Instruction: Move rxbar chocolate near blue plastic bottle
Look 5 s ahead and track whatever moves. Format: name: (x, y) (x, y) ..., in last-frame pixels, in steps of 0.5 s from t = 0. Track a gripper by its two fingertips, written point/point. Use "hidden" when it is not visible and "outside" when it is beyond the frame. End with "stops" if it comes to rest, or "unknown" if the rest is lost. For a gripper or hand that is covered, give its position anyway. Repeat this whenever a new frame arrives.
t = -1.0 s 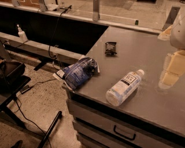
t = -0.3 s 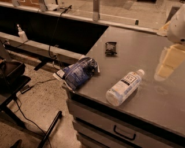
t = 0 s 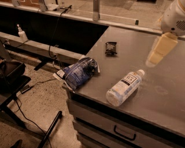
black rxbar chocolate bar: (111, 48) (111, 48) (111, 48) (111, 48) (111, 48) (111, 48) (111, 48) (112, 48) (113, 48) (116, 49) (123, 52)
robot gripper: (149, 66)/(158, 25) (131, 46)/(151, 19) (119, 39)/(144, 21) (111, 40)/(137, 27) (103, 41)/(130, 32) (99, 42)/(130, 39) (100, 44)/(127, 43) (104, 46)/(122, 45) (108, 49)/(117, 48) (111, 50)/(119, 49) (117, 53)/(123, 50)

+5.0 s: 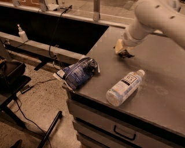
black rxbar chocolate bar: (123, 52) (136, 58) (143, 63) (142, 63) (140, 63) (136, 62) (135, 63) (134, 64) (132, 70) stops
robot gripper: (117, 53)/(123, 50) (129, 58)/(134, 54) (136, 65)/(140, 59) (135, 66)/(138, 58) (133, 67)/(136, 58) (130, 67)/(132, 57) (129, 68)/(131, 58) (128, 69)/(130, 59) (127, 72)/(128, 57) (131, 75)/(132, 45) (135, 70)/(139, 34)

